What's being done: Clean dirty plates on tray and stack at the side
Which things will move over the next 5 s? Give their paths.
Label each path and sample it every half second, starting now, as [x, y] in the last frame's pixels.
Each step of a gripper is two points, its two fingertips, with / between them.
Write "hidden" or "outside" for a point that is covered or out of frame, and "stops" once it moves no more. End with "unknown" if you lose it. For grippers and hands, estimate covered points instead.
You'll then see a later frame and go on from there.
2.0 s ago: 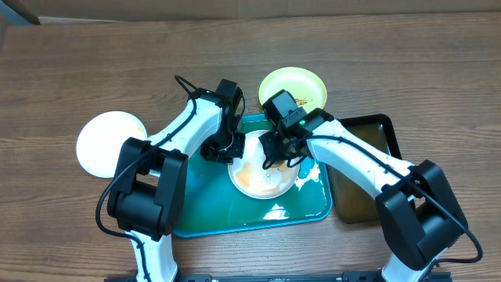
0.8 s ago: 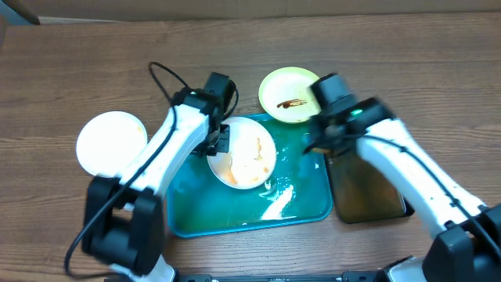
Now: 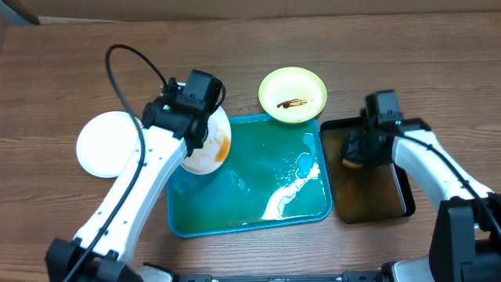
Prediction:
white plate: [204, 139] [197, 132] [212, 120] [219, 116] [219, 115] [219, 115] [219, 115] [206, 115] [160, 120] [130, 128] [121, 135]
yellow and green sponge: [353, 156] [352, 164] [354, 155] [351, 169] [355, 157] [352, 170] stops
robot's left gripper: [167, 132]/[167, 132] [162, 127]/[162, 127] [182, 119]/[182, 119] [192, 115]/[192, 115] [192, 114]/[192, 114] [192, 114]/[192, 114] [192, 114]/[192, 114] [187, 114]/[187, 114] [126, 125]/[126, 125] [73, 146]/[73, 146] [76, 157]/[82, 152]
robot's right gripper: [356, 154]/[356, 154] [354, 164]/[354, 164] [359, 147]/[359, 147] [354, 165]/[354, 165] [358, 155]/[358, 155] [357, 171]/[357, 171] [350, 164]/[350, 164] [352, 169]/[352, 169] stops

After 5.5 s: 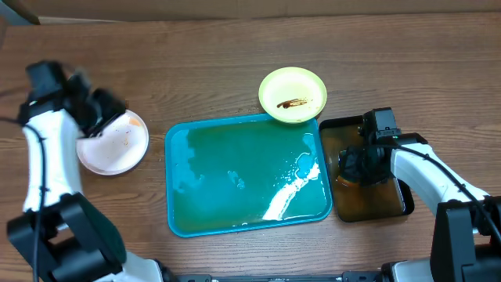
yellow-green plate: [293, 95] [293, 95] [293, 95] [293, 95] [284, 103] [268, 122] [248, 148] [246, 154] [247, 156] [248, 156] [251, 156]
yellow and green sponge: [349, 172] [349, 172] [349, 172] [349, 172] [349, 173] [350, 170] [352, 165] [349, 169] [351, 157] [305, 151] [260, 157]
robot's left gripper: [112, 114]/[130, 101] [208, 64]/[233, 65] [250, 71]/[274, 73] [254, 93]/[266, 92] [254, 105]/[254, 105] [229, 116]/[229, 116] [212, 147]/[213, 147] [212, 155]/[212, 155] [213, 156]/[213, 156] stops
robot's right gripper: [352, 173]/[352, 173] [352, 173]/[352, 173] [352, 174]/[353, 174] [353, 174]/[353, 174] [353, 174]/[353, 174] [353, 175]/[353, 175] [356, 162]/[356, 162] [352, 172]/[352, 172] [354, 160]/[354, 160] [319, 143]/[319, 143] [259, 155]/[259, 155]

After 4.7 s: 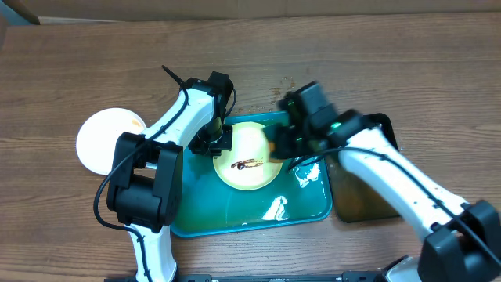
yellow-green plate: [248, 156] [254, 157] [256, 157] stops
yellow and green sponge: [276, 150] [247, 162] [241, 167] [240, 165] [239, 164] [243, 165] [252, 167] [262, 166] [273, 162] stops
robot's left gripper: [214, 156]/[215, 156] [220, 157]/[220, 157] [223, 157]/[223, 157] [223, 157]/[223, 157] [223, 157]/[223, 157] [223, 157]/[223, 157] [227, 158]/[227, 158] [226, 158]/[226, 158] stops
robot's right gripper: [278, 147]/[278, 147] [249, 159]/[249, 159] [243, 164]/[243, 164] [245, 162]/[245, 162] [243, 158]/[243, 158] [243, 162]/[243, 162] [254, 167]/[255, 167] [271, 165]/[271, 165] [279, 157]/[279, 157] [277, 155]/[277, 155] [266, 167]/[266, 167]

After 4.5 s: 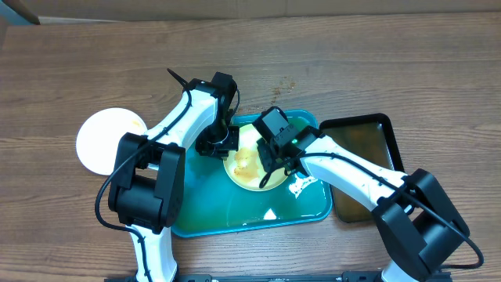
yellow and green sponge: [273, 161] [272, 161] [272, 161] [271, 162] [267, 161] [263, 155] [257, 163] [260, 166] [278, 162] [266, 167] [246, 175]
robot's right gripper: [277, 155]/[277, 155] [266, 167]/[266, 167] [277, 151]/[277, 151] [274, 163]/[274, 163] [268, 165]/[268, 165] [279, 148]/[279, 148] [270, 168]/[270, 168] [253, 163]/[253, 163] [284, 156]/[284, 156] [270, 165]/[270, 165] [249, 176]/[249, 176]

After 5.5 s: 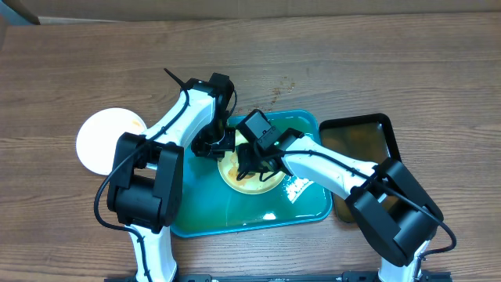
yellow-green plate: [254, 160] [255, 158] [256, 157] [253, 155] [253, 154] [253, 154] [253, 154] [253, 154] [255, 152] [239, 142] [224, 131]
yellow and green sponge: [248, 163] [274, 159] [284, 152] [341, 141] [349, 156] [348, 161] [349, 160] [348, 169] stops
robot's left gripper: [219, 159]/[219, 159] [221, 159]/[221, 159] [222, 157]/[222, 157] [203, 131]/[203, 131] [202, 134]/[211, 134] [208, 147]/[219, 147] [212, 152]/[224, 152] [217, 149]/[228, 148] [223, 153]/[224, 153] [202, 123]/[202, 123] [194, 125]/[194, 125]
robot's right gripper: [251, 162]/[251, 162] [283, 158]/[283, 158] [290, 152]/[290, 152] [349, 137]/[349, 137] [351, 164]/[351, 164] [351, 166]/[351, 166] [352, 157]/[352, 157] [351, 171]/[351, 171] stops

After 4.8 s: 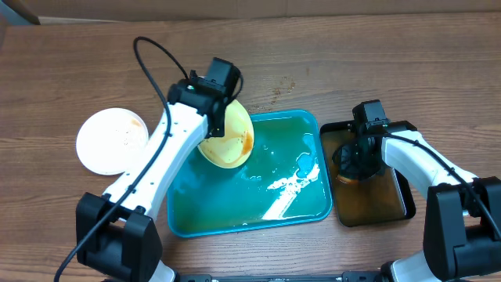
yellow-green plate: [224, 133] [223, 128] [241, 121] [236, 115] [233, 112] [230, 119] [187, 126] [133, 118] [123, 130] [113, 142] [113, 142]
robot's left gripper: [194, 127]/[194, 127] [200, 119]/[200, 119] [221, 117]/[221, 117] [219, 108]/[219, 108] [217, 104]/[217, 104] [212, 115]/[213, 115] [147, 124]/[147, 124] [80, 129]/[80, 129] [70, 145]/[79, 137] [90, 144]/[109, 128] [139, 137]/[159, 127]
robot's right gripper: [350, 171]/[351, 171] [350, 170]/[351, 170] [350, 170]/[351, 170] [351, 170]/[351, 170] [350, 170]/[351, 170] [350, 170]/[350, 170] [350, 169]/[350, 169] [350, 169]/[350, 169] [350, 169]/[350, 169] [343, 167]/[355, 168] [341, 150]/[360, 153]

